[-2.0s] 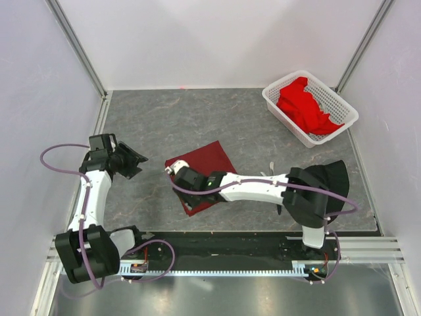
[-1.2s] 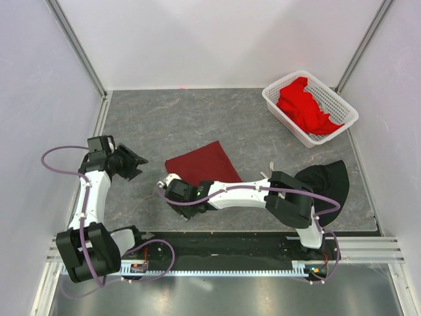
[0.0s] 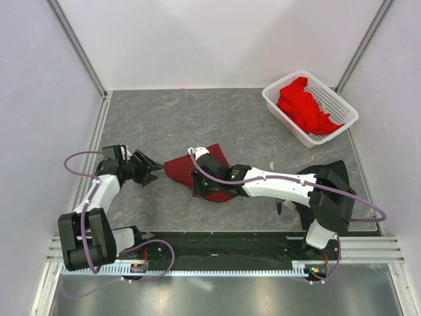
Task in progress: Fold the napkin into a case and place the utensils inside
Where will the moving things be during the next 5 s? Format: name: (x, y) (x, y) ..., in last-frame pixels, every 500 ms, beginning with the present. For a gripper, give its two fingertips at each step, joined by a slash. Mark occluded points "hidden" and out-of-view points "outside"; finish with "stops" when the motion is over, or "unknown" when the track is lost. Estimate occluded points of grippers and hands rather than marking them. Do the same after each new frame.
dark red napkin: (204, 174) (207, 174) (207, 176) (204, 176) (199, 182) (203, 184) (202, 185) (199, 187) (209, 185) (199, 191) (195, 195)
robot's left gripper: (157, 176)/(162, 167) (164, 179)/(170, 169) (168, 173)/(173, 164) (170, 166)/(170, 166) (163, 166)/(163, 166) (173, 168)/(174, 168) (176, 165)/(176, 165) (165, 168)/(165, 168) (183, 168)/(184, 168) (171, 169)/(171, 169) (168, 179)/(168, 179)
robot's right gripper: (193, 192)/(193, 192) (195, 188)/(195, 188) (193, 188)/(193, 188) (196, 197)/(196, 197) (192, 212)/(192, 212) (205, 210)/(205, 210) (202, 213)/(202, 213) (187, 219)/(187, 219) (208, 216)/(208, 216) (191, 222)/(191, 222) (188, 231)/(188, 231)

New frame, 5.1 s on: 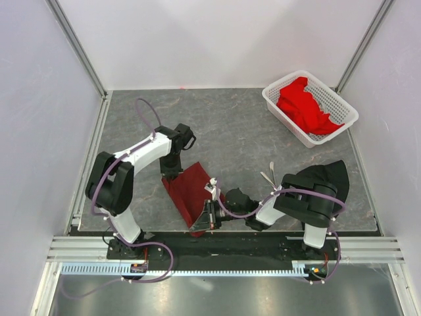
dark red napkin: (195, 196) (199, 197) (201, 192) (204, 188) (205, 186) (206, 186) (206, 186) (206, 186) (206, 185) stops
robot's left gripper: (169, 180)/(169, 180) (176, 180)/(177, 180) (181, 170)/(181, 170) (184, 167)/(187, 167) (189, 160)/(200, 158) (192, 161)/(200, 160) (190, 167)/(199, 166) (195, 168)/(195, 168) (198, 163)/(198, 163) (201, 162)/(201, 162) (203, 162)/(203, 162)
robot's right gripper: (191, 231)/(191, 231) (198, 230)/(198, 230) (209, 217)/(217, 215) (208, 193)/(215, 191) (212, 192)/(215, 191) (212, 184)/(216, 183) (212, 184)/(216, 184) (213, 186)/(216, 186) stops

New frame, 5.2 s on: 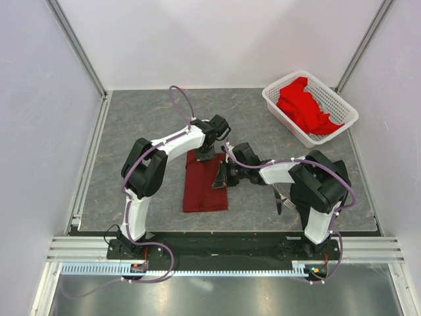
dark red napkin: (206, 182) (206, 180) (207, 181) (208, 181) (209, 181) (211, 180) (215, 180) stops
robot's left gripper: (204, 162)/(204, 162) (210, 159)/(210, 159) (201, 151)/(215, 148) (188, 191)/(202, 190) (194, 196)/(203, 196) (198, 201)/(201, 201) (198, 198)/(208, 197) (217, 197)/(232, 198) (226, 199)/(241, 202) (229, 201)/(240, 205) (232, 206)/(232, 206)
robot's right gripper: (213, 187)/(213, 187) (213, 187)/(213, 187) (214, 186)/(216, 186) (206, 154)/(216, 153) (208, 157)/(216, 157) (215, 156)/(215, 156) (213, 154)/(219, 154) (239, 140)/(257, 143) (246, 169)/(261, 173) (259, 164)/(275, 170) (250, 167)/(265, 172)

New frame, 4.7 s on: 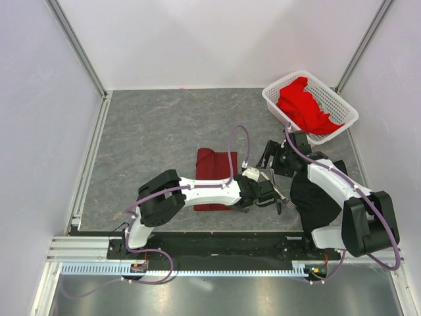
dark red napkin: (216, 180) (213, 181) (214, 182) (215, 184) (217, 187) (217, 188) (216, 187) (214, 186) (210, 186) stops
robot's left gripper: (231, 203)/(238, 206) (226, 206)/(226, 206) (226, 203)/(226, 203) (228, 203)/(228, 203) (229, 204)/(235, 204) (209, 171)/(209, 171) (208, 176)/(208, 176) (212, 175)/(212, 175) (208, 176)/(208, 176) (203, 179)/(203, 179) (205, 181)/(205, 181)
robot's right gripper: (258, 166)/(274, 172) (242, 171)/(257, 175) (231, 176)/(241, 180) (231, 176)/(236, 178) (234, 178)/(234, 178) (233, 177)/(233, 177) (230, 176)/(230, 176) (213, 175)/(213, 175) (212, 175)/(212, 175) (211, 176)/(211, 176) (208, 178)/(208, 178)

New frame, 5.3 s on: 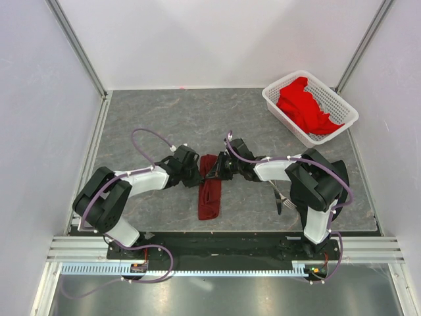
robot's left gripper: (205, 181)/(205, 181) (199, 181)/(203, 179) (203, 187)/(209, 186) (198, 192)/(202, 191) (198, 193)/(201, 192) (207, 167)/(211, 166) (201, 168)/(203, 167) (201, 162)/(203, 161) (196, 162)/(198, 162) (185, 168)/(188, 167) (179, 168)/(182, 167)
robot's right gripper: (207, 177)/(207, 177) (206, 179)/(206, 179) (203, 178)/(205, 179) (199, 176)/(207, 177) (206, 196)/(208, 196) (207, 203)/(207, 203) (209, 208)/(209, 208) (213, 212)/(213, 212) (207, 204)/(207, 204) (215, 214)/(215, 214) (188, 172)/(201, 167)

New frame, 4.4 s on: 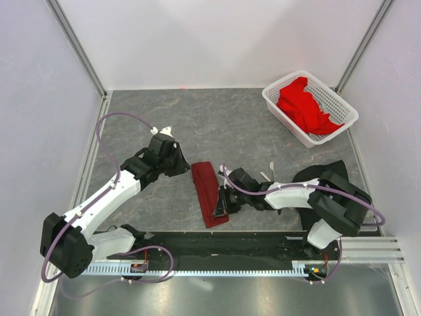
robot's left gripper: (186, 167)/(189, 167) (180, 168)/(183, 167) (177, 172)/(181, 171) (178, 173)/(181, 172) (178, 175)/(181, 174) (181, 178)/(184, 177) (189, 175)/(192, 174) (197, 174)/(200, 174) (196, 175)/(198, 175) (196, 175)/(198, 175) (198, 171)/(198, 171)
robot's right gripper: (214, 215)/(214, 215) (190, 175)/(201, 170) (191, 173)/(203, 168) (192, 171)/(201, 168) (194, 170)/(198, 168) (197, 169)/(197, 169) (207, 164)/(207, 164) (205, 167)/(205, 167) stops

